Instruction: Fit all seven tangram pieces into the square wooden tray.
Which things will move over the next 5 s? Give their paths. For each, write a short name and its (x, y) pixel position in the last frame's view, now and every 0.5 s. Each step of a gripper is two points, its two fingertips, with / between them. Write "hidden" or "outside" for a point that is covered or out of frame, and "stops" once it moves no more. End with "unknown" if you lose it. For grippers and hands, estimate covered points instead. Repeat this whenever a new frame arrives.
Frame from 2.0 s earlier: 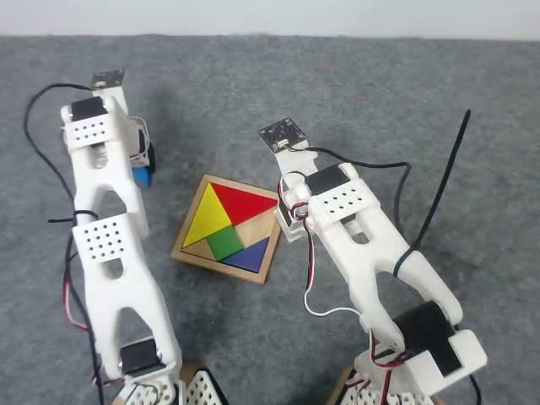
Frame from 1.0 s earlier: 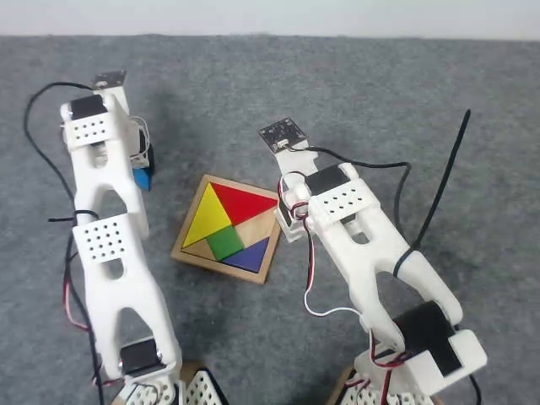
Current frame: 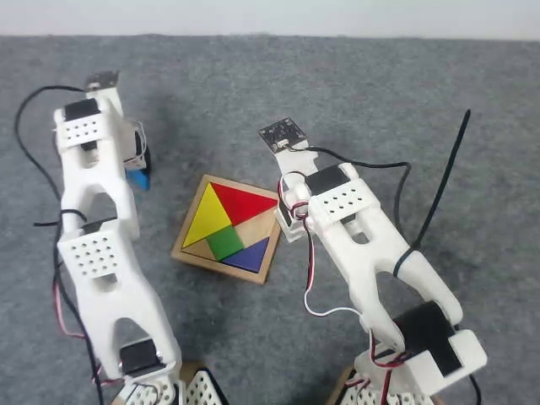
small blue triangle: (138, 176) (137, 175) (138, 175) (138, 175) (137, 175) (133, 179) (132, 182) (134, 179) (137, 175) (138, 173) (130, 189)
left gripper: (125, 175)/(148, 174) (127, 175)/(148, 175) (128, 175)/(149, 175) (128, 175)/(149, 175) (129, 176)/(149, 176) (124, 180)/(143, 182) (124, 182)/(145, 184) (127, 178)/(150, 177) (129, 174)/(150, 173) (130, 173)/(149, 172) (121, 188)/(141, 191)

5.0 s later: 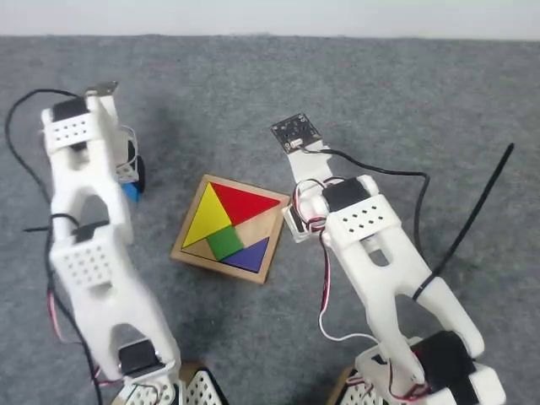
small blue triangle: (130, 189) (167, 213) (232, 225) (245, 234) (245, 236) (245, 233) stops
left gripper: (121, 188)/(141, 191) (158, 210)/(178, 211) (223, 219)/(243, 222) (236, 226)/(256, 229) (228, 226)/(248, 229) (181, 219)/(204, 217) (135, 212)/(159, 205) (114, 211)/(139, 203) (109, 215)/(134, 207) (104, 219)/(128, 210) (103, 219)/(127, 211)
right gripper: (294, 220)/(310, 210) (294, 220)/(310, 210) (337, 201)/(354, 197) (337, 200)/(353, 197) (329, 203)/(345, 199) (296, 216)/(311, 209) (262, 229)/(276, 219) (247, 234)/(261, 223) (245, 235)/(259, 224) (243, 235)/(256, 224) (243, 227)/(257, 217)

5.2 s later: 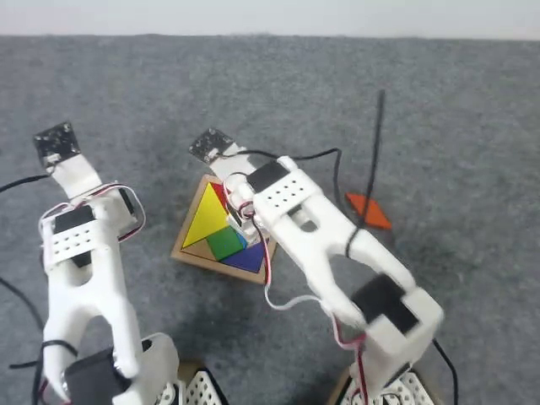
orange parallelogram: (369, 211) hidden hidden hidden hidden (373, 208) (342, 215) (258, 234) (251, 233) (274, 231) (305, 226)
right gripper: (244, 223)/(258, 213) (332, 202)/(352, 192) (340, 205)/(361, 193) (348, 208)/(369, 195) (356, 210)/(377, 197) (357, 207)/(379, 197) (328, 213)/(349, 204) (244, 230)/(265, 223) (241, 225)/(263, 226) (262, 225)/(284, 222) (303, 232)/(312, 216)

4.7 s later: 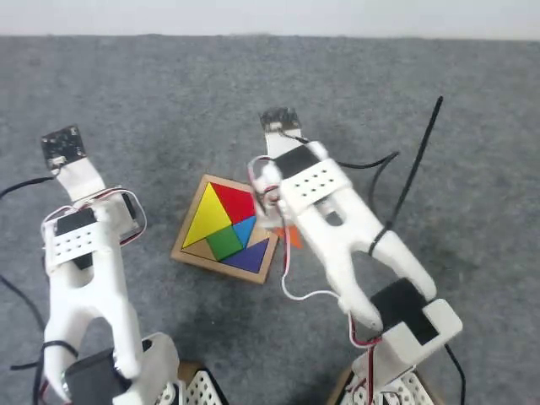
orange parallelogram: (286, 231) (318, 223) (283, 209) hidden (265, 197) (270, 197) (269, 199) (279, 183) (264, 168) (252, 172) (235, 202)
left gripper: (105, 222)/(130, 214) (105, 222)/(130, 214) (124, 213)/(146, 208) (177, 194)/(191, 191) (223, 181)/(231, 183) (238, 180)/(245, 183) (240, 178)/(247, 181) (231, 183)/(238, 186) (232, 188)/(247, 199) (234, 187)/(256, 209) (220, 196)/(245, 217)
right gripper: (273, 228)/(294, 221) (324, 235)/(324, 213) (289, 221)/(293, 199) (267, 213)/(283, 192) (258, 209)/(280, 187) (260, 206)/(282, 186) (260, 208)/(282, 188) (267, 191)/(291, 174) (248, 171)/(278, 160) (232, 176)/(267, 166) (216, 208)/(251, 190)

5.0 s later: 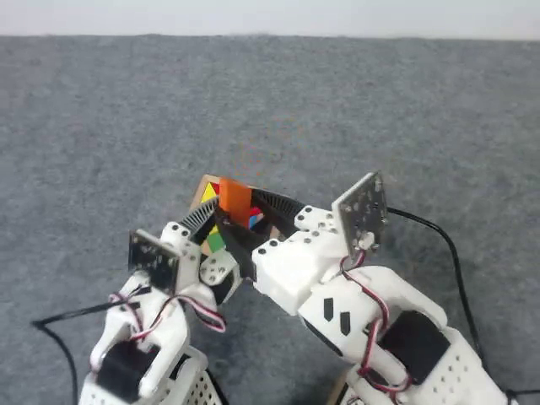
orange parallelogram: (235, 202) (235, 209) (242, 219) (259, 196) (266, 197) hidden hidden hidden (267, 185) (253, 206) (251, 214)
left gripper: (220, 196)/(245, 217) (214, 189)/(244, 213) (187, 179)/(234, 184) (151, 182)/(193, 179) (136, 183)/(175, 176) (140, 181)/(176, 175) (152, 182)/(188, 179) (175, 190)/(212, 191) (199, 192)/(235, 201) (205, 173)/(240, 181) (208, 171)/(242, 175)
right gripper: (216, 208)/(251, 190) (213, 217)/(250, 198) (219, 223)/(252, 201) (240, 197)/(270, 184) (253, 200)/(279, 191) (254, 214)/(279, 206) (253, 213)/(278, 203) (253, 195)/(280, 181) (248, 186)/(278, 170) (234, 209)/(263, 191) (232, 216)/(259, 197)

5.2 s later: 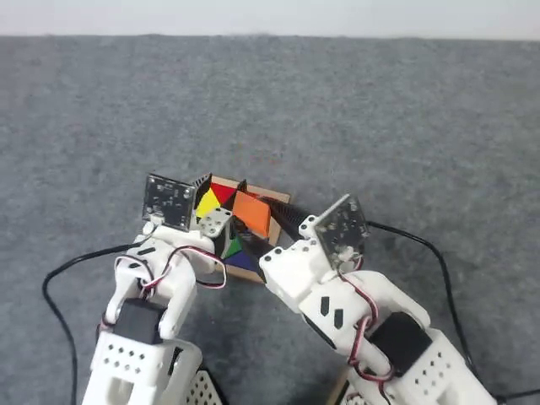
orange parallelogram: (251, 214) (245, 210) (234, 199) (231, 193) (228, 196) (226, 199) (228, 207) (239, 215) (248, 213) (255, 212) (261, 211)
left gripper: (211, 174)/(246, 180) (199, 169)/(234, 173) (158, 162)/(193, 159) (123, 167)/(157, 160) (114, 180)/(148, 171) (103, 199)/(136, 190) (100, 202)/(134, 193) stops
right gripper: (232, 217)/(259, 197) (233, 223)/(257, 208) (233, 227)/(253, 212) (237, 218)/(250, 195) (236, 209)/(244, 190) (228, 208)/(239, 190) (232, 216)/(236, 197) (242, 223)/(240, 204) (252, 219)/(249, 202) (260, 219)/(255, 201) (267, 219)/(262, 200)

